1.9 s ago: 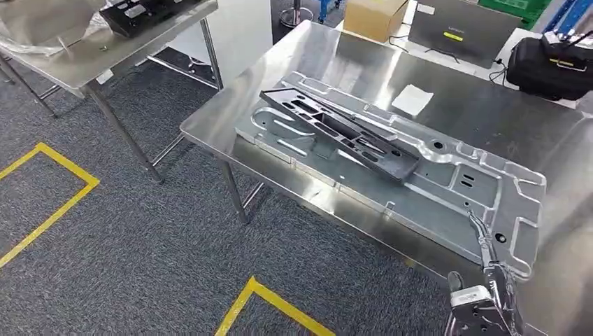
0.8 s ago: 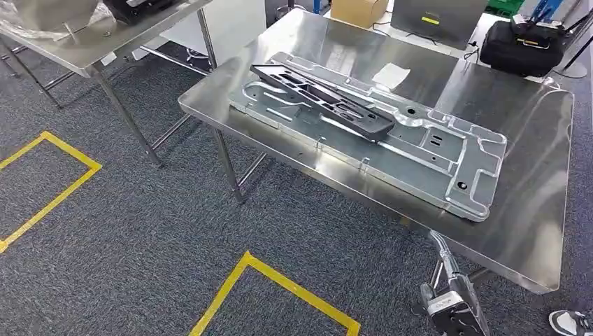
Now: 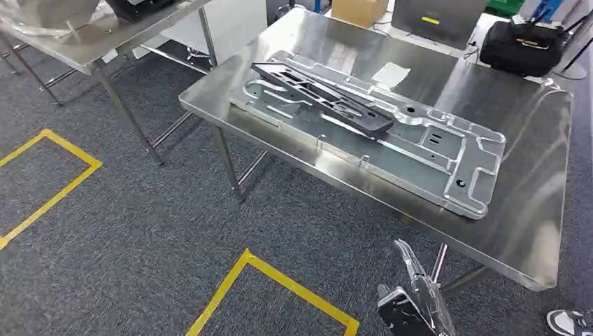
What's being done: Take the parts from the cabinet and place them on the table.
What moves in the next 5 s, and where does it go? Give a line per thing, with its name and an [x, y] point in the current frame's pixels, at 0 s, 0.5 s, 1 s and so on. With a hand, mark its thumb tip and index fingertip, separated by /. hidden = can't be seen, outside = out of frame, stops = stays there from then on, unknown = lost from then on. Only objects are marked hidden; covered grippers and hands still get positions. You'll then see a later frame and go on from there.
right robot hand: [382, 286]/[397, 240] [380, 295]/[394, 256] [369, 304]/[379, 271] [363, 312]/[372, 280] [363, 314]/[372, 281] [368, 311]/[375, 274] [371, 300]/[374, 257] [376, 297]/[376, 249] [383, 298]/[381, 246] [389, 301]/[388, 251] [396, 304]/[396, 262]

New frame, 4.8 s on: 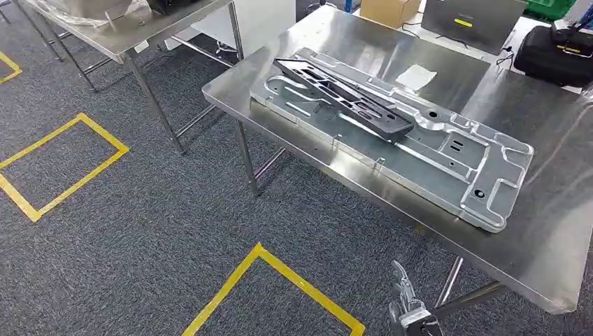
right robot hand: [393, 304]/[394, 262] [400, 306]/[399, 262] [406, 308]/[404, 262] [413, 311]/[410, 263] [410, 312]/[405, 265] [411, 313]/[407, 265] [409, 313]/[403, 265] [331, 306]/[347, 245] [313, 316]/[341, 245] [323, 321]/[356, 254] [333, 327]/[370, 264]

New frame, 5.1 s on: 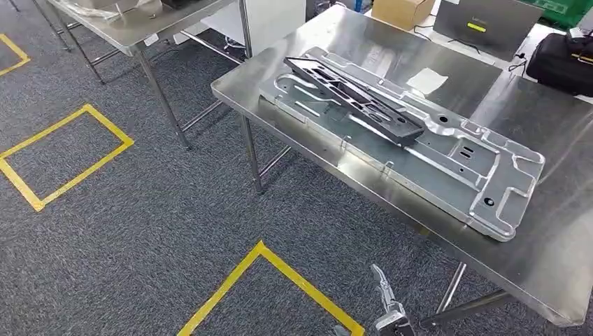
right robot hand: [335, 328]/[373, 265] [337, 321]/[375, 264] [336, 324]/[378, 269] [362, 319]/[387, 276] [384, 319]/[390, 280] [393, 318]/[391, 281] [397, 316]/[395, 280] [397, 314]/[395, 278] [396, 312]/[393, 276] [394, 305]/[391, 272] [394, 305]/[390, 272]

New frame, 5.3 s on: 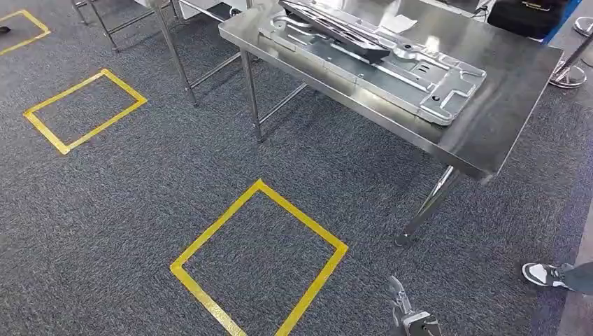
right robot hand: [395, 309]/[391, 277] [401, 318]/[399, 287] [402, 325]/[399, 295] [403, 328]/[399, 298] [403, 330]/[397, 300] [400, 335]/[395, 310] [402, 335]/[396, 307] [400, 334]/[394, 306] [397, 334]/[391, 308] stops

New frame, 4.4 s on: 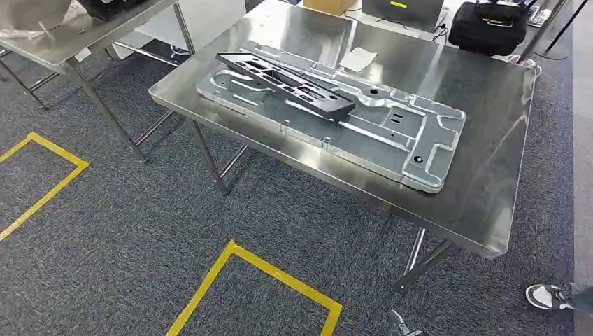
right robot hand: [397, 335]/[391, 311] [397, 335]/[391, 312] [397, 335]/[392, 314] [400, 335]/[395, 317] [399, 335]/[394, 319] [394, 334]/[391, 312] [391, 331]/[390, 302] [394, 318]/[390, 280] [398, 302]/[389, 254] [401, 290]/[388, 237] [395, 297]/[385, 250]

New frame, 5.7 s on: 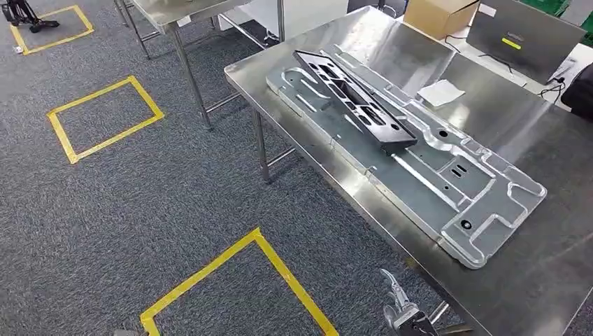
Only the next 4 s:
right robot hand: [387, 307]/[381, 269] [389, 308]/[383, 270] [391, 310]/[385, 273] [391, 313]/[384, 277] [391, 313]/[384, 277] [393, 316]/[386, 279] [389, 320]/[384, 286] [385, 323]/[380, 290] [383, 320]/[376, 286]

